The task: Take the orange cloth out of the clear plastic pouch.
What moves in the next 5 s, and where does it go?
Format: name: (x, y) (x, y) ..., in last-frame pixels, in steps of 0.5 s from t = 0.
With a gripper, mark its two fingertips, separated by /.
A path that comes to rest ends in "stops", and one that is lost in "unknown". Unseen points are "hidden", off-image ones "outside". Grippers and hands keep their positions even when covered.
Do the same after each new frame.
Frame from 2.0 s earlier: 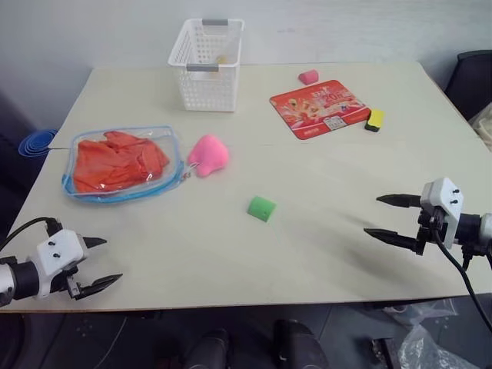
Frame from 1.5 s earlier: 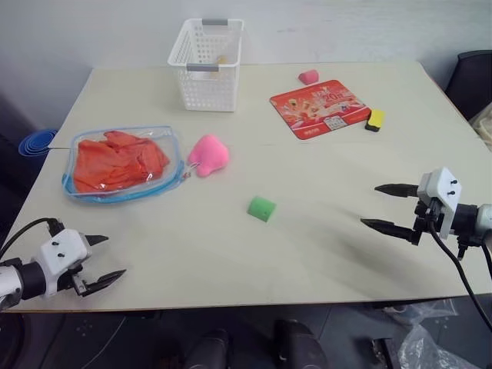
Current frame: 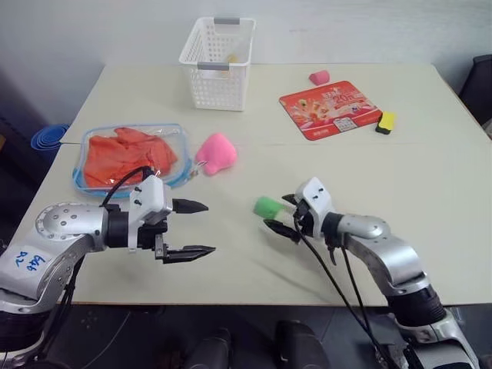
green foam block: (268, 208) (263, 207) (422, 185) hidden hidden hidden hidden hidden hidden (480, 233) (480, 233)
clear plastic pouch with blue trim: (133, 161) (128, 161) (137, 159) (129, 162) (122, 163) (125, 160) (125, 159) (133, 159) (186, 170) (255, 192) (258, 194)
orange cloth: (128, 158) (125, 159) (133, 157) (124, 159) (118, 159) (120, 157) (120, 156) (129, 157) (177, 170) (246, 188) (248, 190)
pink plush keychain: (216, 154) (213, 154) (223, 153) (213, 154) (207, 154) (210, 152) (209, 151) (214, 151) (258, 156) (332, 185) (335, 186)
left gripper: (209, 208)/(216, 248) (213, 201)/(221, 241) (287, 184)/(291, 230) (241, 187)/(247, 224) (171, 187)/(180, 211) (118, 183)/(128, 202) (87, 181)/(93, 199) (95, 189)/(97, 194) (144, 202)/(146, 206) (212, 219)/(214, 223) (210, 218)/(219, 240)
right gripper: (281, 198)/(263, 221) (272, 203)/(260, 215) (427, 190)/(417, 194) (405, 199)/(395, 218) (333, 191)/(323, 223) (294, 181)/(286, 220) (285, 171)/(277, 211) (290, 171)/(280, 211) (314, 183)/(306, 222) (352, 210)/(346, 250) (356, 202)/(345, 239)

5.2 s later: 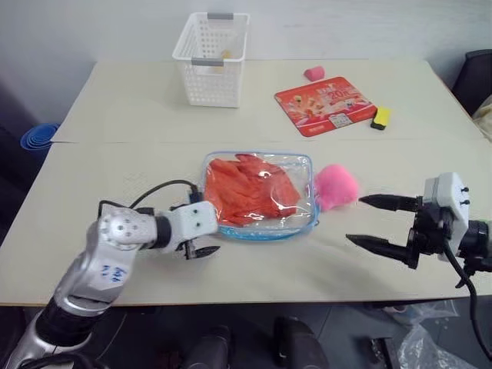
clear plastic pouch with blue trim: (259, 195) (255, 195) (253, 195) (254, 195) (253, 195) (255, 195) (258, 194) (255, 194) (257, 193) (263, 191) (268, 188)
orange cloth: (249, 191) (246, 191) (244, 191) (245, 191) (245, 191) (246, 190) (250, 190) (248, 190) (249, 189) (254, 186) (258, 183)
pink plush keychain: (336, 187) (332, 186) (335, 182) (339, 178) (302, 215) (275, 246) (284, 247) (284, 249) (260, 243) (203, 221) (147, 198)
left gripper: (209, 218)/(221, 247) (213, 205)/(217, 241) (217, 193)/(218, 231) (223, 190)/(223, 228) (241, 199)/(239, 237) (260, 210)/(255, 247) (273, 223)/(268, 253) (273, 234)/(272, 250) (247, 237)/(248, 240) (190, 218)/(190, 221) (132, 199)/(132, 201)
right gripper: (358, 199)/(345, 235) (354, 189)/(342, 205) (354, 184)/(348, 188) (363, 179)/(361, 186) (320, 209)/(318, 233) (297, 228)/(294, 266) (322, 209)/(321, 246) (309, 209)/(314, 232) (306, 216)/(311, 225) (311, 217)/(315, 223) (316, 219)/(318, 222)

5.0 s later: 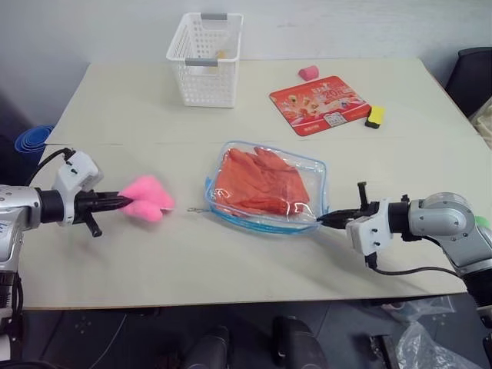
clear plastic pouch with blue trim: (268, 188) (272, 190) (276, 191) (274, 190) (273, 190) (278, 190) (282, 189) (280, 185) stops
orange cloth: (258, 183) (262, 184) (267, 184) (265, 184) (264, 184) (269, 184) (272, 183) (270, 179) (269, 180) (269, 178) (271, 176)
pink plush keychain: (147, 198) (157, 199) (167, 201) (165, 202) (162, 203) (169, 204) (182, 208) (188, 210) (195, 210) stops
left gripper: (132, 199)/(132, 201) (144, 170)/(152, 188) (197, 155)/(200, 195) (219, 177)/(216, 209) (241, 200)/(233, 222) (243, 204)/(242, 208) (256, 197)/(256, 201) (260, 195)/(260, 198) (261, 201)/(261, 204) (261, 197)/(261, 200) (262, 190)/(262, 193)
right gripper: (316, 219)/(318, 222) (330, 210)/(326, 232) (343, 200)/(331, 241) (330, 210)/(319, 251) (317, 220)/(307, 261) (313, 224)/(304, 263) (299, 213)/(291, 225) (300, 202)/(282, 222) (292, 196)/(276, 214) (294, 192)/(278, 212) (295, 191)/(282, 215)

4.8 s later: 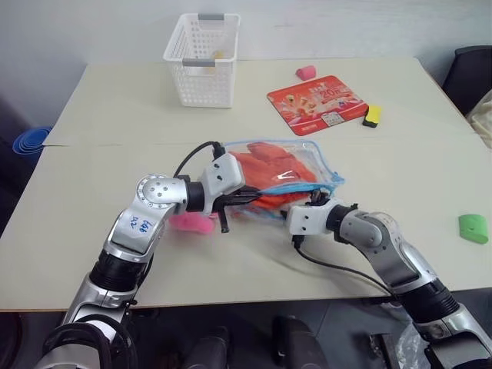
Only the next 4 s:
clear plastic pouch with blue trim: (278, 181) (281, 184) (280, 179) (279, 178) (278, 178) (279, 176) (279, 174) (275, 179) (276, 192)
orange cloth: (270, 176) (272, 177) (271, 172) (272, 172) (272, 171) (285, 204) (301, 243) (337, 230) (377, 187)
pink plush keychain: (191, 213) (195, 213) (196, 211) (200, 212) (204, 213) (207, 213) (209, 213) (211, 225) (215, 245)
left gripper: (262, 192)/(262, 195) (261, 188)/(261, 191) (261, 180)/(261, 183) (265, 181)/(265, 184) (270, 182)/(269, 185) (261, 179)/(261, 182) (249, 177)/(248, 180) (243, 188)/(243, 192) (246, 211)/(246, 218)
right gripper: (298, 190)/(280, 212) (290, 194)/(285, 220) (288, 184)/(283, 208) (281, 184)/(276, 206) (273, 184)/(270, 204) (288, 214)/(288, 226) (309, 252)/(309, 256) (343, 239)/(344, 244) (377, 196)/(381, 202)

